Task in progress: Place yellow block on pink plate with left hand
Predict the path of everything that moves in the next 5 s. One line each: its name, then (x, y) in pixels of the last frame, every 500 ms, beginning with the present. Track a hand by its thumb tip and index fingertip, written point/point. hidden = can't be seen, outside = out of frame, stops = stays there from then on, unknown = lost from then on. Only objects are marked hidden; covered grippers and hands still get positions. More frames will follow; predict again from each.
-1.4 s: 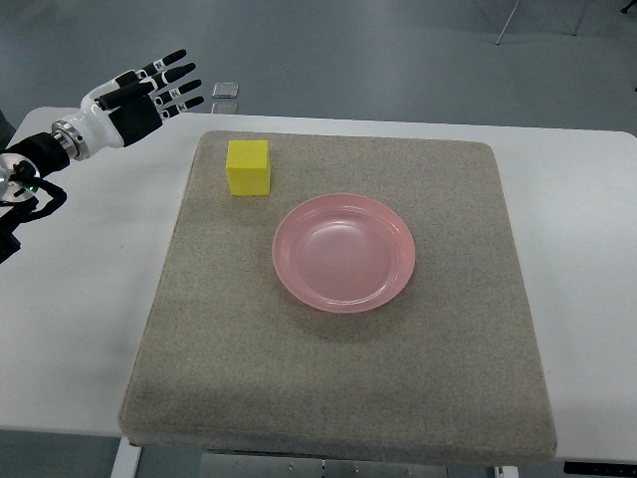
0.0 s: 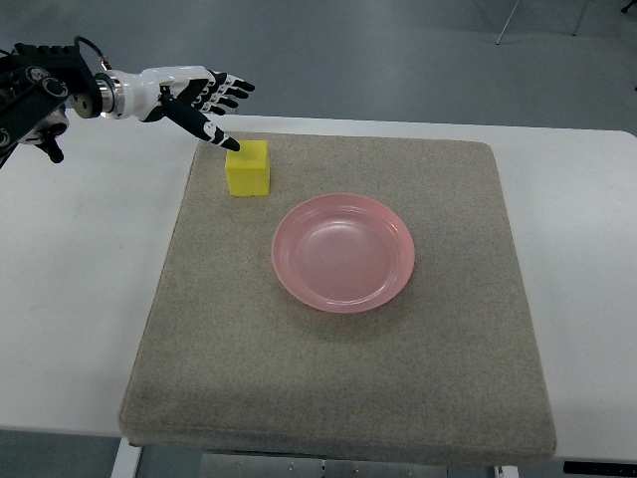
yellow block: (248, 167) (248, 167) (248, 167) (247, 157) (314, 179) (330, 246) (335, 245) stops
black and white robot hand: (239, 148)/(254, 88) (240, 176)/(269, 117) (244, 189)/(274, 142) (248, 178)/(270, 143) (308, 204)/(342, 166) (321, 267)/(360, 236) (317, 263)/(374, 212) (317, 230)/(365, 160) (306, 151)/(315, 84) (266, 102)/(257, 64) (234, 93)/(226, 76)

